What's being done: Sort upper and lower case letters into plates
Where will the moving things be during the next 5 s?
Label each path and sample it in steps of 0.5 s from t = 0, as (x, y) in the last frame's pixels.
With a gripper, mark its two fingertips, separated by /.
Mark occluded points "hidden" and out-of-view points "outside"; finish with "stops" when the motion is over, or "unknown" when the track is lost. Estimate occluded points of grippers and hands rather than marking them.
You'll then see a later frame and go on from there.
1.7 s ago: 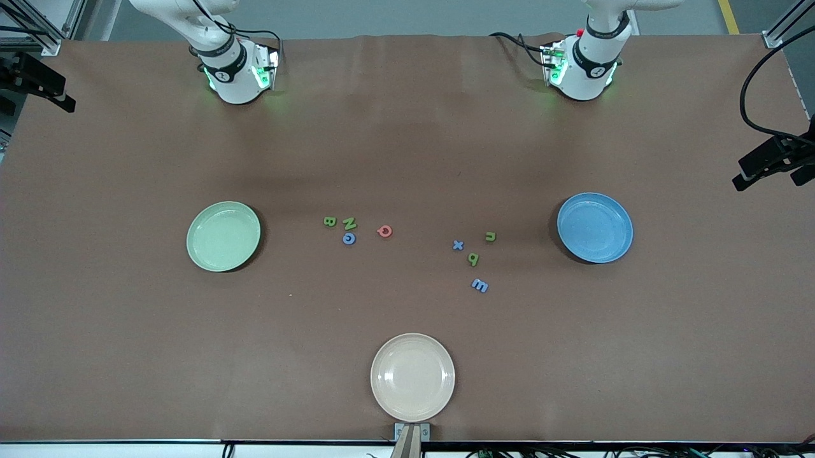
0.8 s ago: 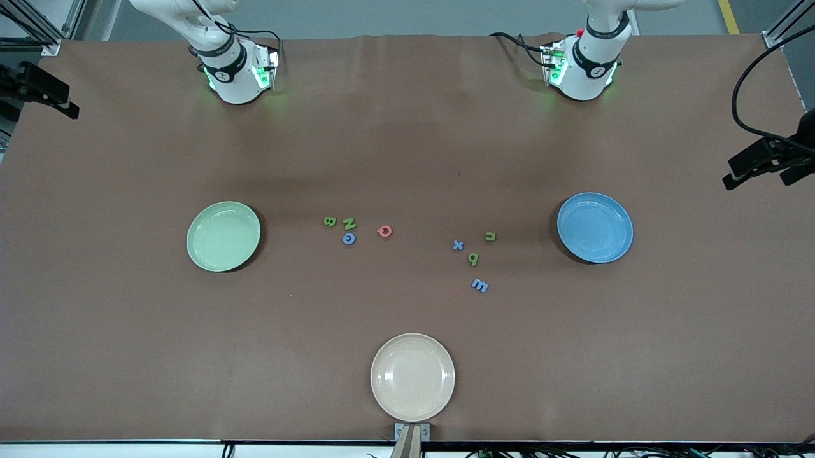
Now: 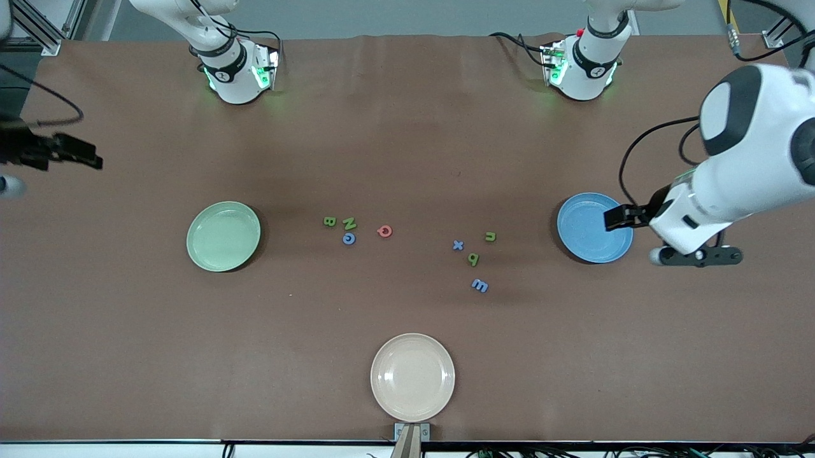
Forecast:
robot's left gripper: (607, 228)/(651, 227) (543, 262)/(581, 251) (500, 284)/(522, 256) (480, 288)/(498, 261) (474, 295)/(492, 268) (473, 291)/(487, 271) (475, 289)/(483, 277) (480, 293)/(485, 285) (525, 272)/(533, 265) (564, 243)/(574, 239) (584, 236)/(594, 234)
robot's right gripper: (52, 168)/(101, 166) (123, 196)/(168, 200) (221, 216)/(258, 223) (271, 219)/(304, 223) (300, 220)/(331, 224) (308, 216)/(339, 220) (312, 217)/(336, 220) (319, 219)/(332, 221) (306, 222)/(318, 224) (232, 226)/(245, 226) (221, 221)/(233, 221)

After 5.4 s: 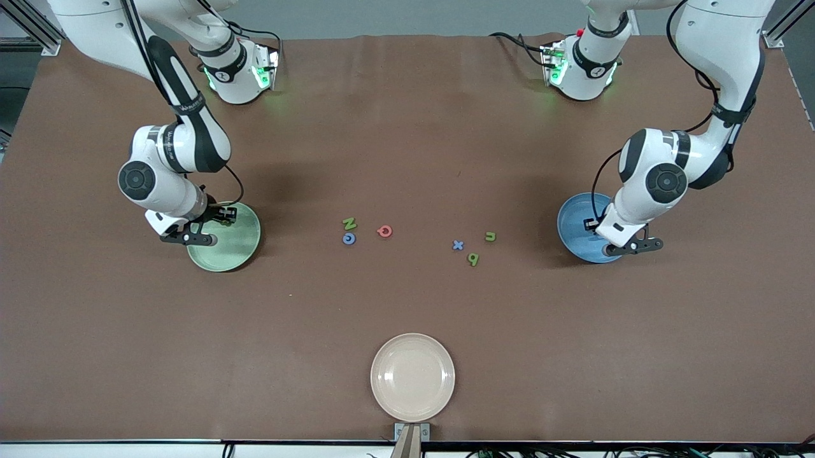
robot's left gripper: (595, 232)/(605, 231) (602, 228)/(612, 227) (600, 229)/(612, 228) (569, 237)/(604, 240) (518, 240)/(552, 243) (487, 245)/(519, 248) (480, 237)/(511, 240) (483, 237)/(507, 239) (488, 239)/(501, 240) (492, 237)/(501, 238) (524, 234)/(534, 234)
robot's right gripper: (219, 219)/(232, 220) (218, 219)/(249, 223) (283, 210)/(316, 210) (329, 209)/(361, 205) (337, 219)/(367, 215) (341, 223)/(369, 219) (341, 226)/(362, 223) (340, 227)/(351, 225) (282, 233)/(294, 231) (222, 236)/(234, 233) (234, 231)/(246, 228)

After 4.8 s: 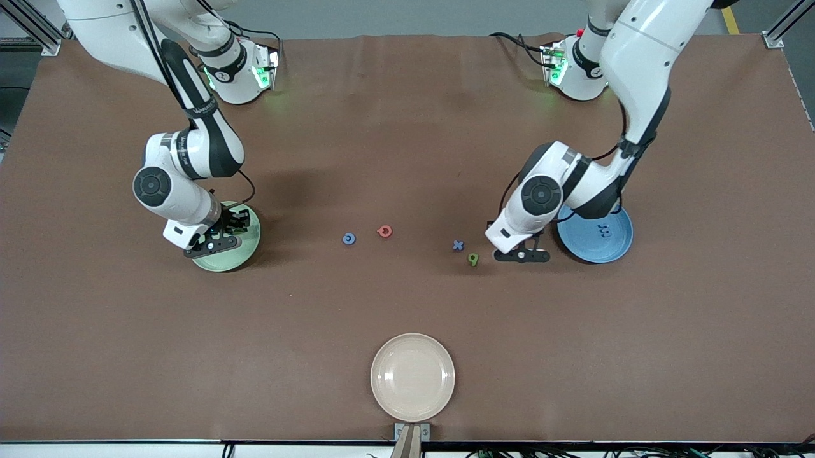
robot's left gripper: (503, 235)/(513, 235) (552, 226)/(563, 227) (592, 216)/(602, 217) (598, 216)/(608, 218) (593, 219)/(602, 220) (585, 221)/(613, 227) (557, 230)/(593, 236) (515, 244)/(549, 254) (489, 246)/(522, 258) (467, 250)/(498, 261) (465, 250)/(488, 259)
robot's right gripper: (232, 232)/(244, 229) (230, 232)/(249, 227) (234, 228)/(267, 224) (294, 218)/(327, 222) (325, 233)/(353, 237) (336, 239)/(362, 243) (341, 239)/(360, 242) (343, 240)/(354, 241) (288, 243)/(300, 243) (209, 244)/(221, 243) (204, 241)/(216, 239)

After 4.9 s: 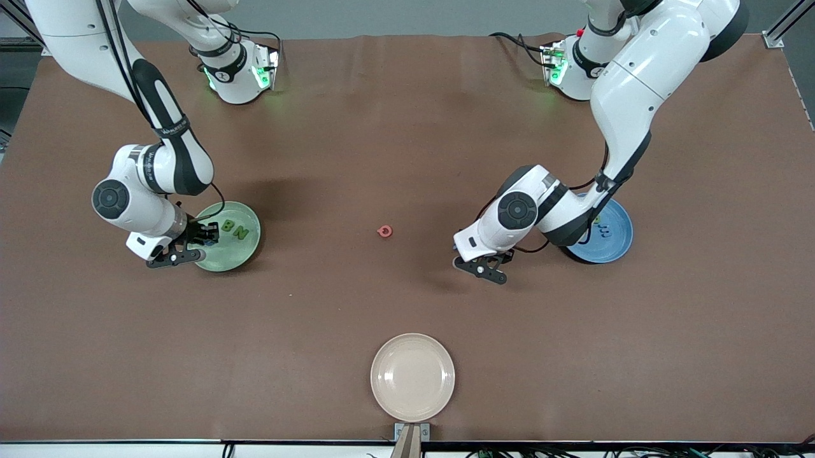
robot's left gripper: (465, 249)/(489, 259) (469, 252)/(489, 259) (465, 254)/(484, 261) (470, 257)/(484, 262) (472, 261)/(481, 264) (502, 257)/(512, 259) (556, 230)/(566, 233) (580, 222)/(589, 224) (575, 219)/(584, 222) (574, 219)/(588, 223) (567, 231)/(600, 243)
robot's right gripper: (203, 242)/(215, 240) (200, 242)/(219, 238) (201, 239)/(234, 235) (271, 229)/(305, 232) (333, 215)/(363, 222) (357, 218)/(381, 228) (374, 222)/(396, 236) (375, 220)/(397, 235) (378, 222)/(398, 236) (382, 227)/(393, 235) (371, 233)/(380, 239)

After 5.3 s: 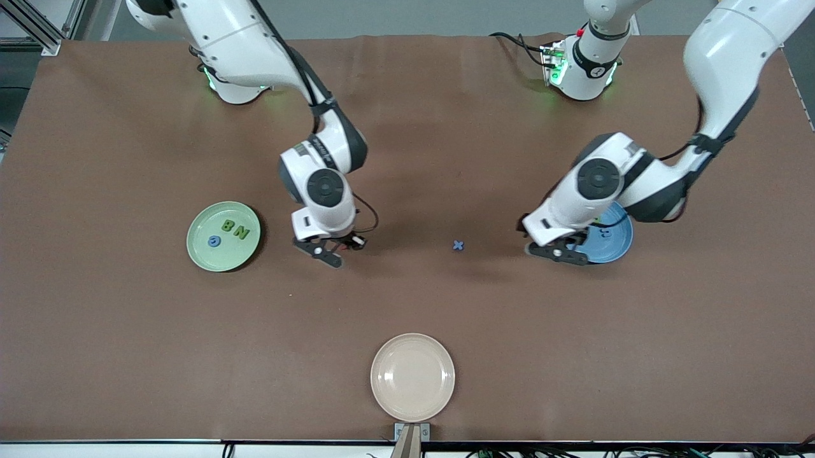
red letter Q: hidden (258, 248) (219, 249) (226, 250) stops
robot's left gripper: (525, 235)/(561, 242) (471, 239)/(504, 242) (450, 246)/(483, 248) (446, 248)/(472, 250) (450, 249)/(469, 250) (451, 248)/(468, 249) (454, 244)/(464, 245) (461, 246)/(470, 246) (521, 240)/(531, 241) (587, 239)/(597, 240) (586, 240)/(596, 242)
robot's right gripper: (336, 240)/(347, 245) (257, 240)/(269, 243) (215, 247)/(228, 248) (221, 246)/(233, 247) (213, 246)/(238, 248) (183, 248)/(218, 246) (115, 244)/(156, 241) (69, 225)/(114, 222) (62, 209)/(110, 206) (57, 207)/(106, 205) (55, 208)/(104, 205)

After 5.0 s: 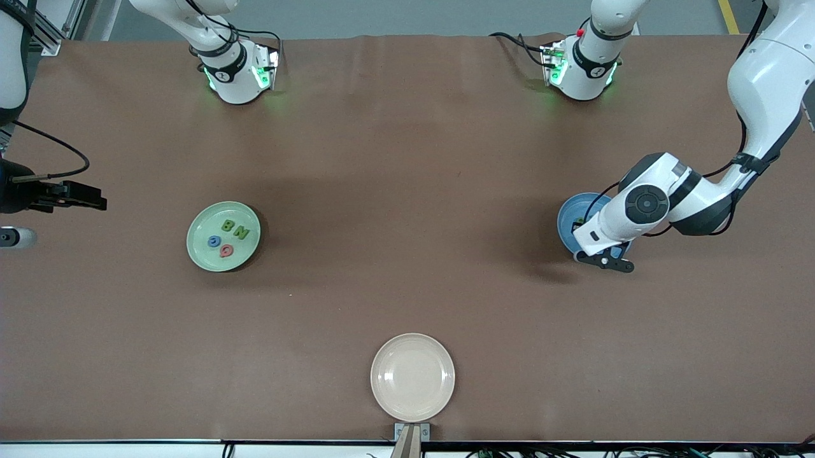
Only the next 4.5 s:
robot's left gripper: (586, 240)/(596, 242) (585, 238)/(596, 240) (584, 237)/(618, 246) (600, 231)/(638, 239) (604, 233)/(642, 240) (600, 227)/(636, 237) (580, 219)/(618, 227) (627, 218)/(670, 223) (695, 194)/(746, 195) (704, 178)/(756, 178)
robot's right gripper: (55, 208)/(104, 205) (50, 198)/(101, 195) (44, 163)/(95, 159) (38, 138)/(90, 135) (25, 126)/(79, 122) (18, 120)/(73, 116) stops

